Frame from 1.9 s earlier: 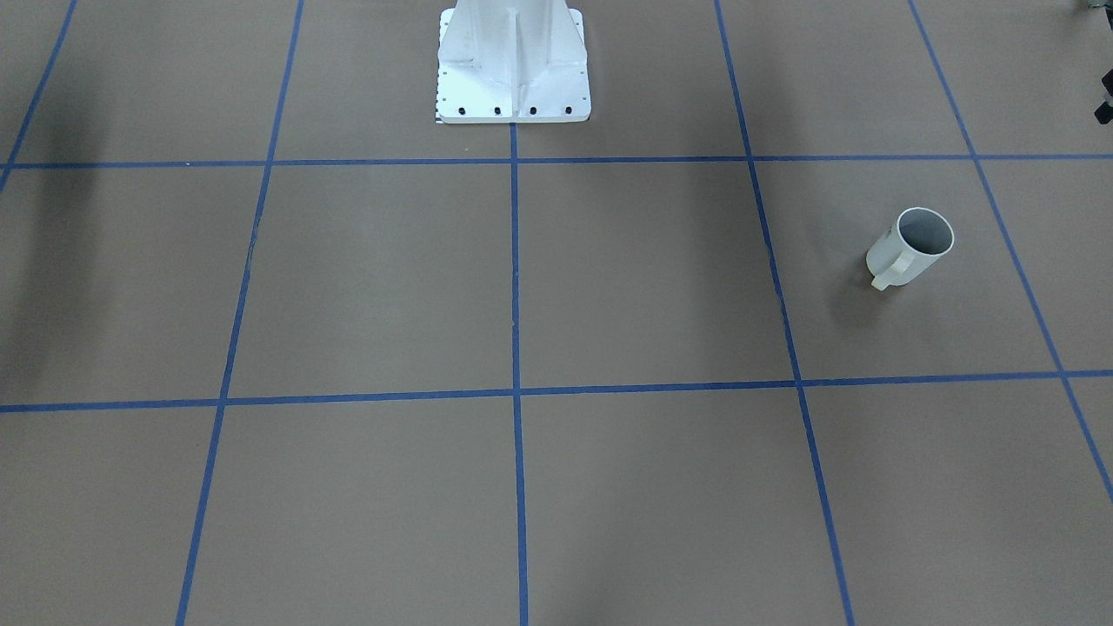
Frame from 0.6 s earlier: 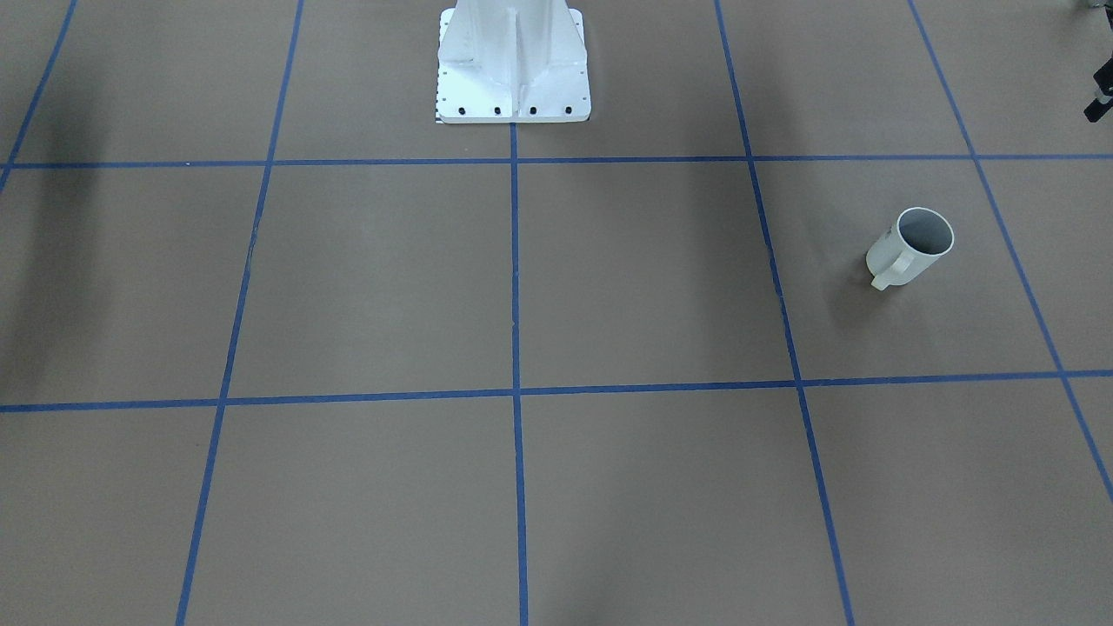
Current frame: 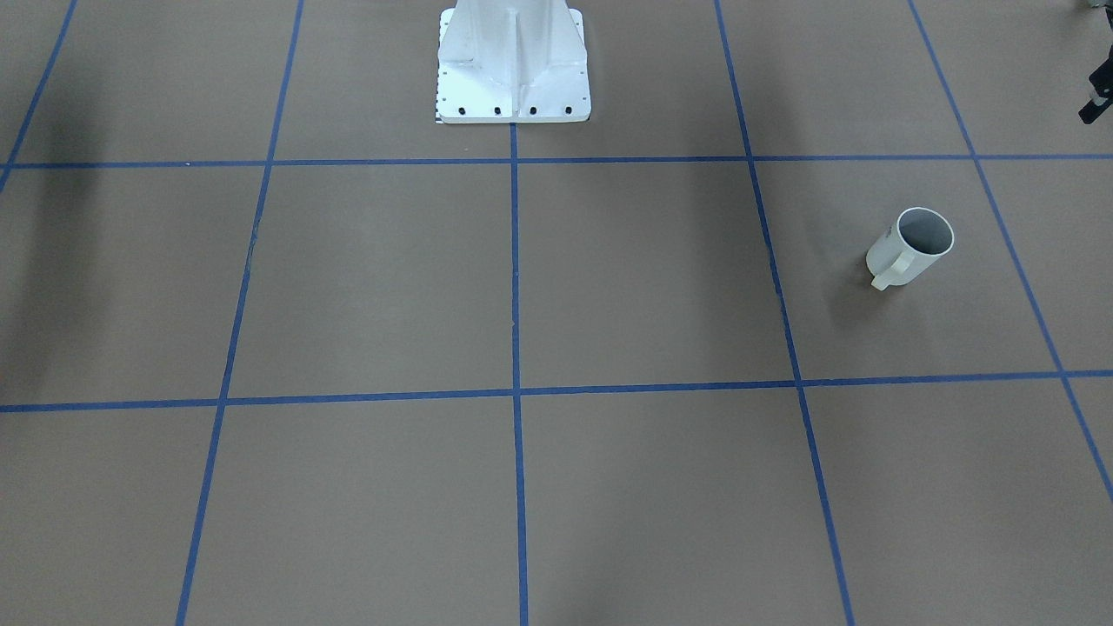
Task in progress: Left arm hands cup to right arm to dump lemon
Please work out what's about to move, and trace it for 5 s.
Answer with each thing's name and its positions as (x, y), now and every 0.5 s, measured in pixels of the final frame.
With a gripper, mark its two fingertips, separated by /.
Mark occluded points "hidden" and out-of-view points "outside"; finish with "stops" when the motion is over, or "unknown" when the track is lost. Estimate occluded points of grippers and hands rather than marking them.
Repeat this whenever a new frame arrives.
white cup with handle: (910, 247) (910, 247) (910, 247) (910, 247) (910, 247) (910, 247) (901, 246) (887, 244) (758, 243) (610, 242) (536, 242)
robot's left gripper: outside/(1084, 122) outside/(1051, 135) (1072, 192)/(1010, 179) (1019, 230)/(961, 218) (1005, 243)/(948, 234) (975, 243)/(922, 235) (947, 243)/(925, 239) (902, 237)/(900, 237) (767, 234)/(765, 235) (630, 216)/(628, 217) (552, 221)/(549, 222)
robot's right gripper: outside outside outside outside outside outside outside outside (73, 252)/(3, 283) (272, 281)/(198, 312) (429, 228)/(359, 258)

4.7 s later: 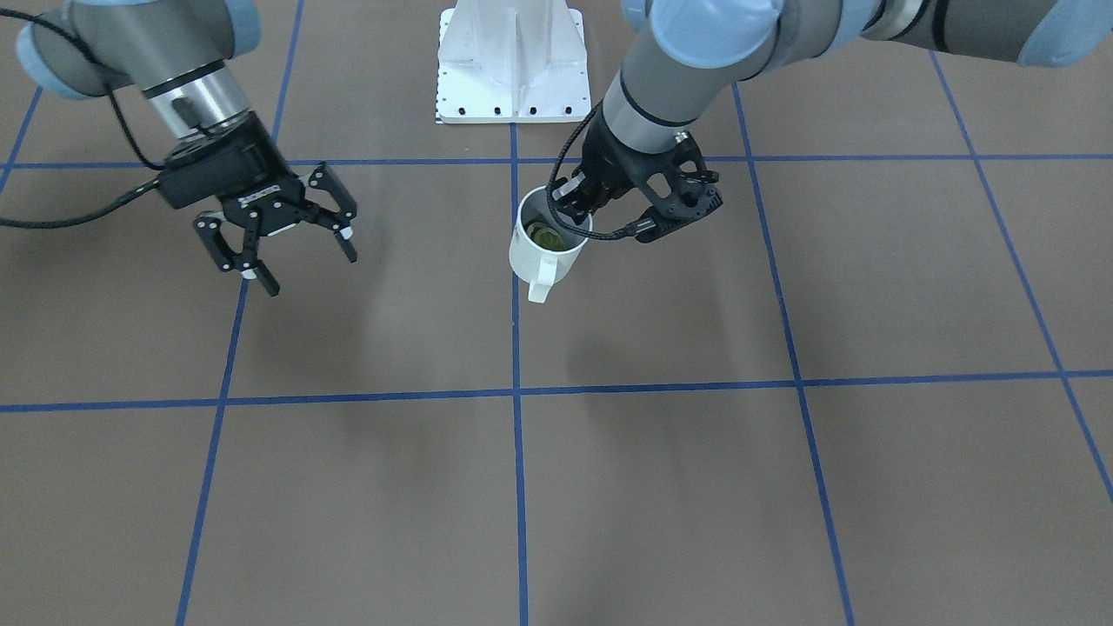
white cup with handle: (546, 242) (529, 243) (512, 244) (497, 243) (495, 230) (491, 219) (483, 210) (476, 201) (468, 191) (465, 186) (464, 183)
yellow-green lemon slice: (546, 240) (529, 241) (512, 242) (497, 242) (496, 228) (492, 217) (484, 208) (476, 200) (468, 189) (465, 184) (464, 181)
robot's left gripper: (584, 215)/(581, 216) (549, 225)/(546, 227) (539, 224)/(536, 225) (525, 212)/(523, 213) (524, 200)/(521, 201) (516, 182)/(513, 183) (507, 173)/(504, 174) (502, 167)/(499, 169) (495, 161)/(493, 162) stops
robot's right gripper: (348, 261)/(275, 294) (464, 202)/(397, 228) (499, 173)/(435, 195) (510, 168)/(443, 187) (509, 167)/(441, 187) (506, 173)/(437, 191) stops

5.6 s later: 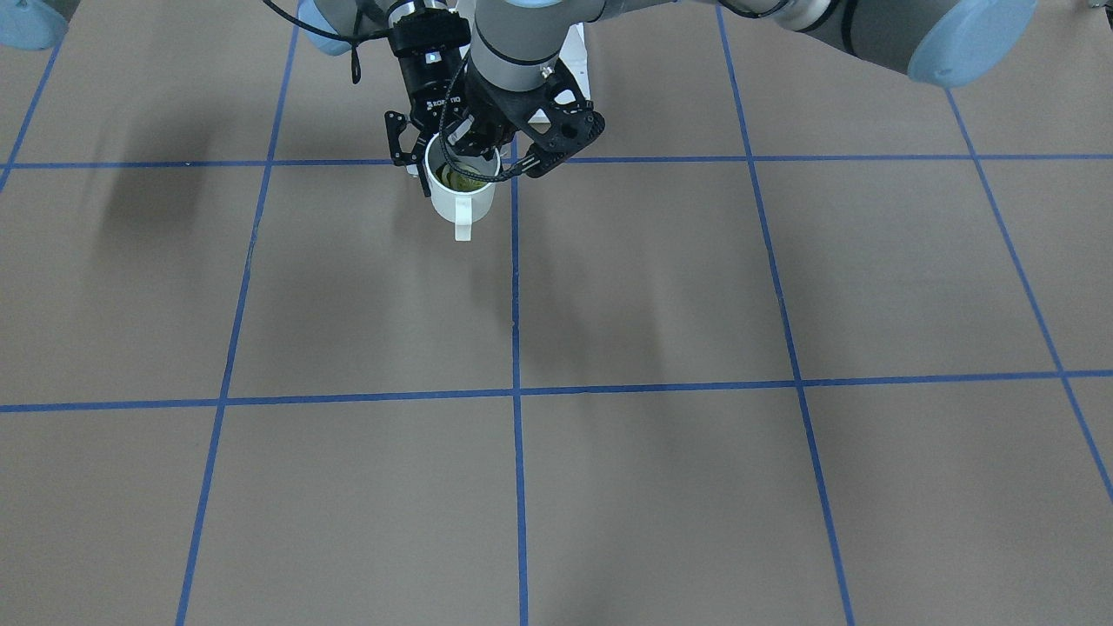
white cup with handle: (463, 179) (462, 178) (461, 177) (453, 179) (395, 199) (362, 210) hidden hidden hidden hidden hidden
yellow-green lemon slice: (463, 177) (461, 177) (460, 176) (451, 179) (393, 200) (360, 212) hidden hidden hidden hidden hidden
robot's left gripper: (489, 150)/(487, 152) (489, 145)/(487, 147) (491, 135)/(476, 144) (520, 99)/(457, 128) (550, 82)/(485, 108) (559, 86)/(494, 114) (558, 86)/(494, 115) (557, 87)/(494, 115) (556, 86)/(493, 114) (559, 93)/(495, 121) (561, 98)/(497, 126)
robot's right gripper: (501, 179)/(431, 195) (498, 183)/(434, 197) (496, 184)/(435, 198) (494, 186)/(432, 200) (423, 215)/(360, 228) (229, 262)/(160, 275) (34, 257)/outside outside outside outside outside

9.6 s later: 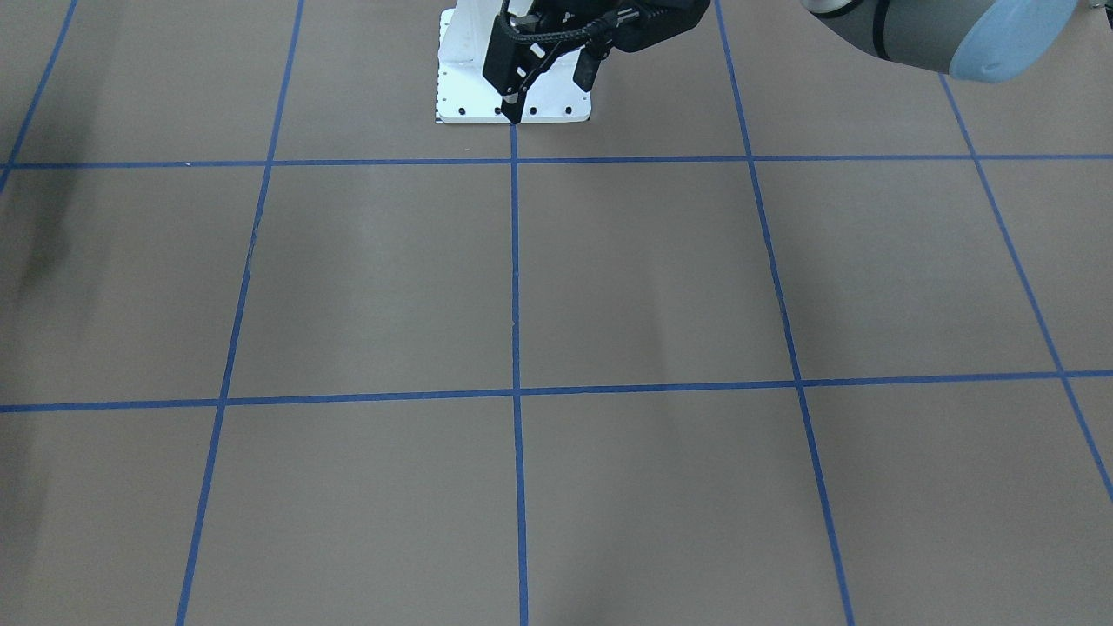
white cup with handle: hidden hidden (182, 392) (288, 333) (395, 274) (459, 235) (467, 223) (473, 212) (473, 212) (478, 208) (480, 204)
robot's left gripper: (580, 89)/(514, 117) (581, 96)/(515, 124) (582, 116)/(515, 145) (574, 142)/(506, 173) (563, 141)/(495, 172) (555, 134)/(484, 160) (541, 142)/(485, 163) (520, 158)/(497, 167) (518, 163)/(499, 171) stops
robot's right gripper: outside outside/(4, 438) (264, 391)/(212, 403) (429, 317)/(365, 328) (481, 266)/(418, 274) (501, 246)/(437, 254) (510, 229)/(446, 236) (510, 226)/(446, 232) (512, 223)/(447, 230) (517, 218)/(452, 225) (518, 214)/(453, 222)

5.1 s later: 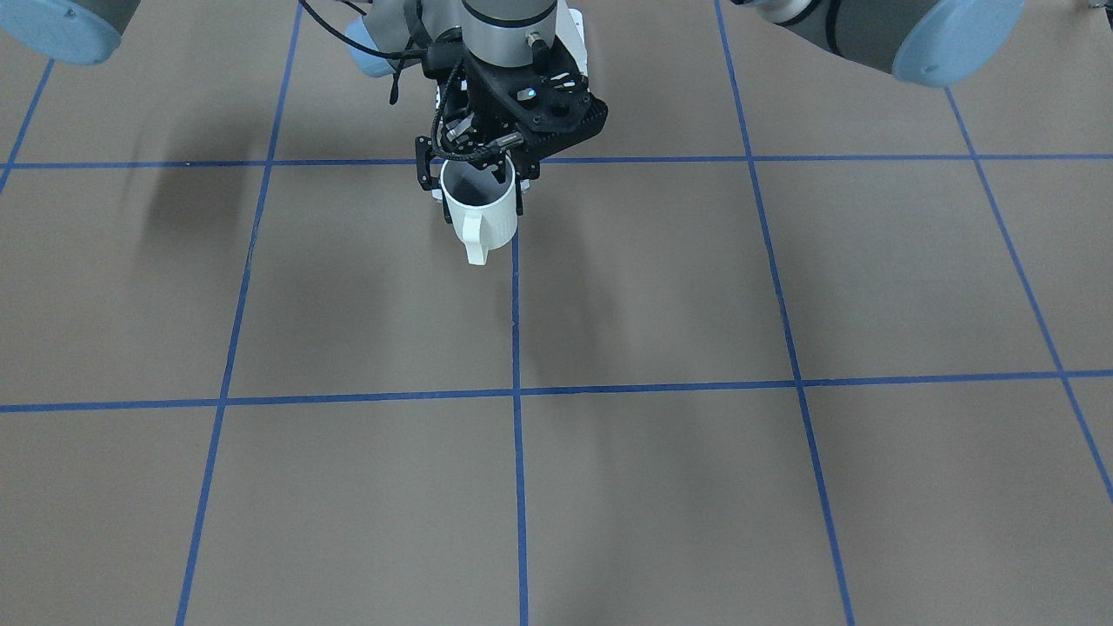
white cup with handle: (480, 203) (479, 202) (478, 200) (478, 200) (478, 200) (477, 192) (511, 190) (632, 202) (753, 214) (856, 236) (911, 261)
robot's left gripper: (519, 167)/(500, 176) (518, 166)/(498, 174) (517, 165)/(498, 173) (517, 165)/(499, 173) (508, 166)/(505, 167) (506, 162)/(503, 163) (519, 147)/(516, 148) (638, 150)/(635, 151) (780, 186)/(777, 186) (901, 215)/(898, 215) (959, 252)/(957, 251)
robot's right gripper: (518, 213)/(453, 221) (519, 211)/(453, 219) (518, 210)/(452, 218) (518, 209)/(452, 218) (517, 209)/(452, 217) (519, 208)/(448, 216) (509, 216)/(439, 225) (465, 260)/(394, 271) (347, 304)/(272, 324) (203, 314)/(119, 345) (21, 292)/outside

